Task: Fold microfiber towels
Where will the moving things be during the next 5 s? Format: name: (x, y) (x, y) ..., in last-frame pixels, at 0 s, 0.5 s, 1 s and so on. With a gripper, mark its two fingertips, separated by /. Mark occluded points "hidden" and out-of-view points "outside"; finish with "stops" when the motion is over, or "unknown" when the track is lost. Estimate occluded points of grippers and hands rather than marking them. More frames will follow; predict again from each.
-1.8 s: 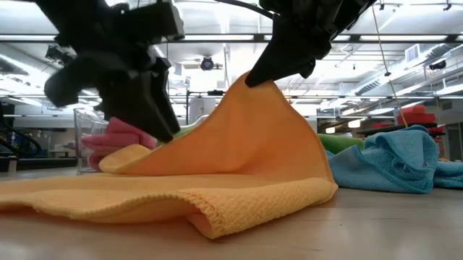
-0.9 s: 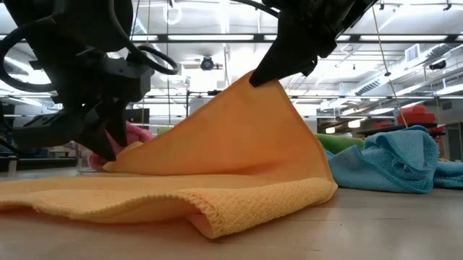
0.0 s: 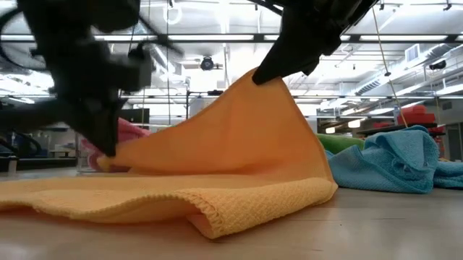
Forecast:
orange microfiber towel with white tag: (192, 168) (184, 159) (177, 153) (170, 148) (159, 166) (163, 173) (170, 182) (170, 182) (156, 182) (127, 181) (116, 179)
robot's left gripper: (114, 153)/(112, 154) (82, 124)/(80, 124) (39, 120)/(37, 120) outside outside outside outside (87, 151)/(68, 154) (66, 183)/(52, 188) (17, 167)/(4, 171) (110, 148)/(99, 149)
robot's right gripper: (255, 80)/(255, 81) (266, 68)/(266, 69) (269, 54)/(269, 55) (282, 62)/(281, 63) (262, 113)/(261, 115) (269, 103)/(259, 111) (339, 87)/(295, 116) (279, 116)/(261, 122) (277, 174)/(268, 169) (277, 173)/(270, 168) (287, 169)/(277, 165)

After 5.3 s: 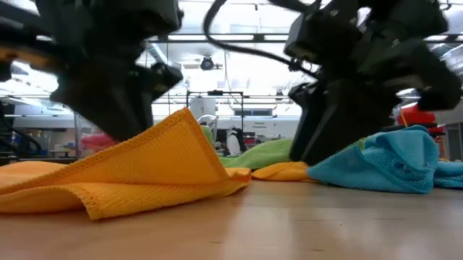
orange microfiber towel with white tag: (116, 179) (127, 179) (119, 175) (111, 176) (106, 178) (109, 178) (111, 177) stops
robot's left gripper: (149, 155)/(141, 157) (162, 202)/(157, 204) (170, 179)/(168, 180) (155, 165)/(153, 166) (150, 165)/(148, 166) (157, 162)/(155, 163) (159, 162)/(157, 163) (157, 154)/(152, 156) (164, 135)/(156, 137) (178, 115)/(146, 120) (184, 137)/(150, 157)
robot's right gripper: (304, 164)/(291, 160) (305, 145)/(293, 144) (299, 143)/(290, 142) (293, 138)/(288, 141) (295, 145)/(290, 145) (286, 148)/(285, 148) (301, 159)/(301, 158) (271, 152)/(270, 152) (260, 165)/(258, 162) (257, 165)/(257, 159) (255, 163)/(256, 157)

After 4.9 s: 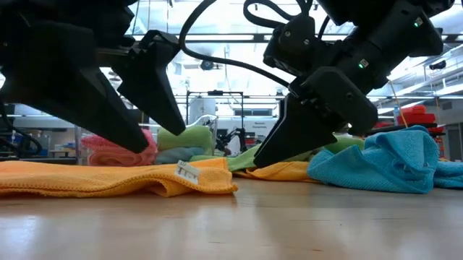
orange microfiber towel with white tag: (112, 179) (112, 179) (112, 179) (112, 173) (112, 152) (109, 161) (110, 163) (112, 164) stops
robot's left gripper: (182, 131)/(145, 148) (189, 159)/(157, 191) (181, 168)/(158, 195) (173, 169)/(172, 171) (171, 122)/(170, 123) (153, 142)/(152, 144) (146, 149)/(145, 151) (147, 151)/(146, 152) (152, 150)/(152, 150) (146, 149)/(146, 150) (149, 147)/(148, 148)
robot's right gripper: (256, 164)/(257, 158) (254, 162)/(255, 156) (253, 161)/(254, 156) (255, 134)/(253, 132) (233, 97)/(233, 102) (199, 156)/(205, 149) (188, 145)/(193, 132) (196, 163)/(193, 142) (193, 158)/(191, 140) (191, 143)/(191, 135) (191, 142)/(191, 138)

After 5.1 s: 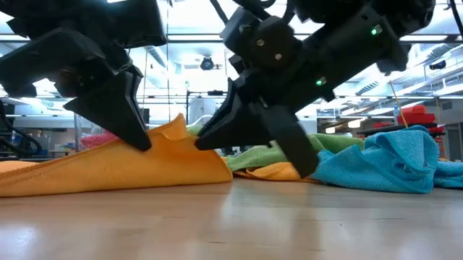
orange microfiber towel with white tag: (116, 164) (118, 168) (114, 175) (112, 178) (111, 180) (107, 181) stops
robot's left gripper: (147, 147)/(146, 148) (156, 155)/(152, 158) (159, 184)/(154, 187) (166, 168)/(147, 176) (32, 176)/outside outside outside outside outside outside outside
robot's right gripper: (197, 145)/(196, 140) (231, 162)/(229, 157) (268, 154)/(264, 150) (284, 150)/(276, 145) (282, 149)/(274, 144) (278, 146)/(271, 142) (278, 146)/(272, 142) (277, 145)/(271, 142) (276, 145)/(270, 141) (268, 139)/(262, 136) (264, 139)/(259, 136)

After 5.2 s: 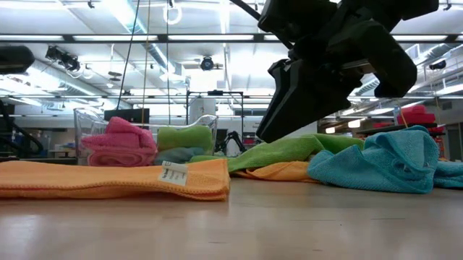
orange microfiber towel with white tag: (107, 181) (107, 181) (107, 181) (107, 181) (104, 181) (99, 179) (94, 176) (91, 170) (88, 164) (90, 165) (94, 169)
robot's left gripper: outside outside outside outside outside outside outside outside (48, 126)/(45, 126) (77, 167)/(76, 167) (110, 157)/(107, 158)
robot's right gripper: (264, 139)/(259, 136) (264, 139)/(259, 136) (264, 139)/(260, 136) (263, 138)/(259, 135) (263, 138)/(258, 135) (259, 134)/(255, 132) (218, 138)/(217, 135) (210, 127)/(209, 127) (210, 138)/(210, 136) stops

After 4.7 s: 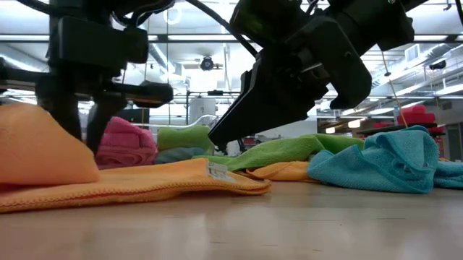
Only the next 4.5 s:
orange microfiber towel with white tag: (93, 170) (95, 168) (99, 167) (104, 175) (105, 177) (104, 176) (105, 176) (105, 177) (109, 176) (111, 177)
robot's left gripper: (92, 171)/(86, 172) (107, 162)/(104, 162) (127, 151)/(102, 153) (67, 136)/(41, 132) (32, 130)/outside (42, 143)/outside (40, 143)/outside (41, 145)/(39, 146) (114, 133)/(113, 134) (131, 150)/(127, 152)

